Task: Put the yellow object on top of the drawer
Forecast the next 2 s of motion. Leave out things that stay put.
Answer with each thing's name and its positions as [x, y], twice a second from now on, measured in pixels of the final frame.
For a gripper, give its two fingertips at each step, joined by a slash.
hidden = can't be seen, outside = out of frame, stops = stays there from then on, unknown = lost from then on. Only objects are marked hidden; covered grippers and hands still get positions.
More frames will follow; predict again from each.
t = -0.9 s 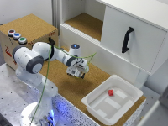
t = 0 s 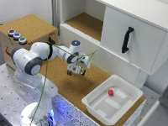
small yellow object: [79, 68] hidden hidden hidden [43, 33]
gripper: [82, 67]/[79, 66] [79, 56]/[76, 55] [68, 44]/[65, 43] [54, 35]/[51, 34] [44, 29]/[41, 30]

